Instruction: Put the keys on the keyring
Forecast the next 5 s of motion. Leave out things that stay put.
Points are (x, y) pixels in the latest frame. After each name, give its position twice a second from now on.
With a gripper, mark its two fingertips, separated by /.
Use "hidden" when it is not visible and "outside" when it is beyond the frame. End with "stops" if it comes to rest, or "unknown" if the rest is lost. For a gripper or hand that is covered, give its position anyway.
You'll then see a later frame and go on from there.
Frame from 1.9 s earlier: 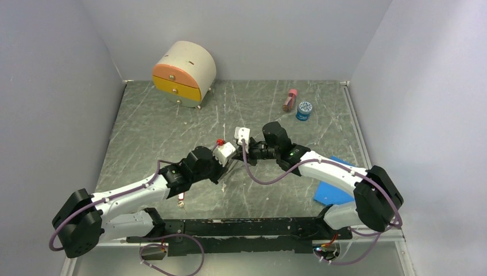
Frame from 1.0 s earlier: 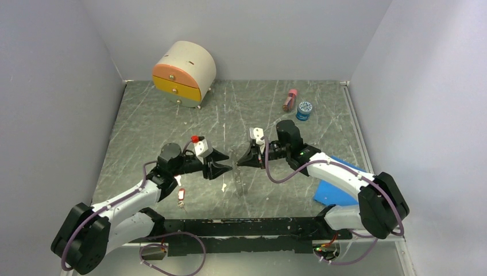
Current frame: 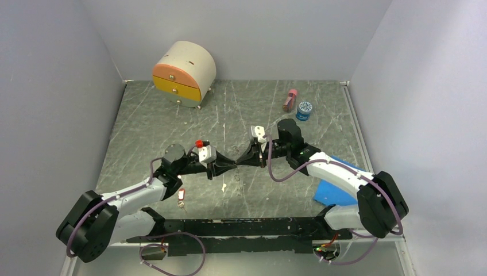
large metal keyring: (238, 178) (231, 171) (225, 170) (222, 174) (222, 176) (222, 176) (222, 176) (222, 178) (223, 178) (223, 177) (224, 174)
robot's left gripper: (236, 163)/(236, 165) (233, 160)/(233, 160) (225, 160)/(225, 160) (220, 164)/(220, 164) (220, 166)/(220, 166) (220, 167)/(220, 167) (222, 166)/(222, 166) (222, 168)/(222, 168) (223, 169)/(223, 169) (217, 157)/(221, 165) (210, 149)/(215, 156)
robot's right gripper: (236, 163)/(236, 163) (236, 165)/(236, 154) (236, 162)/(236, 150) (227, 164)/(227, 155) (224, 165)/(224, 159) (227, 172)/(227, 161) (226, 168)/(226, 160) (225, 168)/(225, 162) (224, 168)/(224, 165) (223, 166)/(223, 166) (224, 163)/(224, 163)

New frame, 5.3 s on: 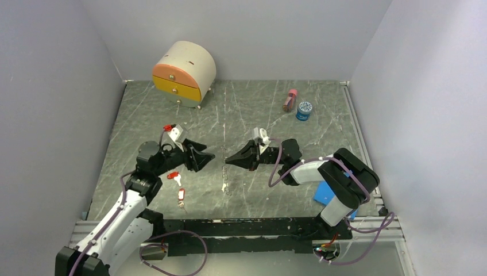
key with red tag: (175, 178) (175, 178) (175, 178) (175, 178) (176, 175) (185, 159) (213, 155) (224, 156) (228, 158) (229, 163) (231, 165)
robot's left gripper: (206, 146)/(214, 154) (172, 157)/(191, 149) (172, 171)/(186, 165) (177, 173)/(182, 171) (178, 171)/(178, 171) (182, 155)/(182, 155) (212, 147)/(212, 147) (226, 154)/(226, 154) (228, 157)/(228, 157) (228, 161)/(228, 161) (229, 162)/(229, 162)

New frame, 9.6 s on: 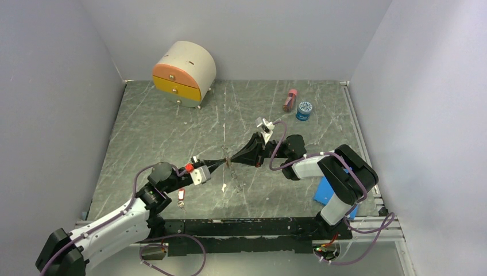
key with red tag: (228, 162) (228, 162) (228, 163) (227, 162) (224, 160) (220, 174) stops
robot's right gripper: (231, 159)/(230, 158) (231, 159)/(231, 159) (231, 160)/(231, 159) (231, 159)/(231, 159) (231, 159)/(231, 159) (231, 160)/(231, 160) (231, 160)/(231, 160) (231, 160)/(231, 160) (231, 160)/(231, 160) (231, 160)/(231, 159) (237, 164)/(237, 144)

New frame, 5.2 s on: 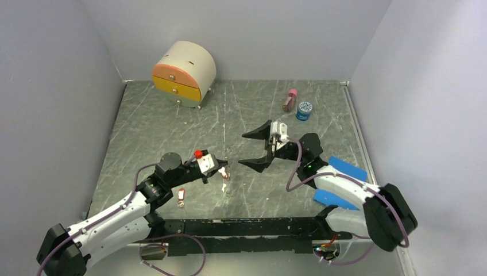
large metal keyring: (228, 168) (230, 170) (235, 158) (217, 153) (201, 149) (196, 147) (199, 152) (202, 154) (191, 154) stops
robot's left gripper: (228, 162)/(228, 162) (228, 163)/(228, 163) (231, 153)/(231, 153) (207, 136)/(207, 136) (192, 138)/(192, 138) (193, 140)/(193, 140) (194, 141)/(194, 141) (194, 141)/(194, 141) (186, 142)/(186, 142) stops
robot's right gripper: (238, 160)/(242, 135) (246, 146)/(259, 126) (248, 142)/(263, 128) (239, 147)/(252, 137) (222, 158)/(229, 152) (219, 167)/(224, 163) (222, 171)/(223, 169) (220, 171)/(223, 167) (218, 167)/(222, 164) (214, 170)/(221, 166) (220, 168)/(221, 167)

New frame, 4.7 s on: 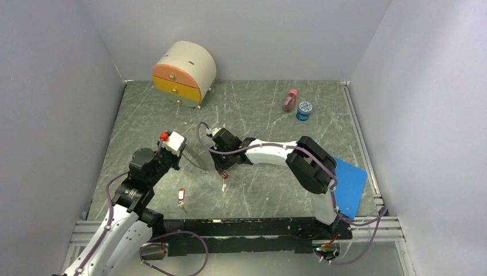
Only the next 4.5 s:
large metal keyring: (193, 157) (193, 158) (193, 160) (194, 160) (196, 159) (193, 160) (193, 162) (193, 162) (196, 162) (207, 162)
key with red tag: (223, 174) (221, 178) (221, 180) (220, 179) (219, 179) (219, 179) (218, 179) (218, 179) (222, 165) (239, 144)
robot's left gripper: (184, 144)/(184, 144) (185, 145)/(185, 145) (187, 147)/(187, 147) (187, 147)/(187, 147) (187, 147)/(187, 147) (187, 148)/(187, 148) (187, 148)/(187, 148) (187, 148)/(187, 148) (188, 149)/(188, 149) (200, 148)/(200, 148)
robot's right gripper: (217, 168)/(221, 165) (220, 169)/(220, 169) (218, 174)/(226, 168) (220, 178)/(224, 173) (221, 174)/(223, 173) (217, 174)/(221, 171) (219, 170)/(223, 169) (217, 173)/(219, 173) (222, 167)/(222, 167) (241, 135)/(242, 135)

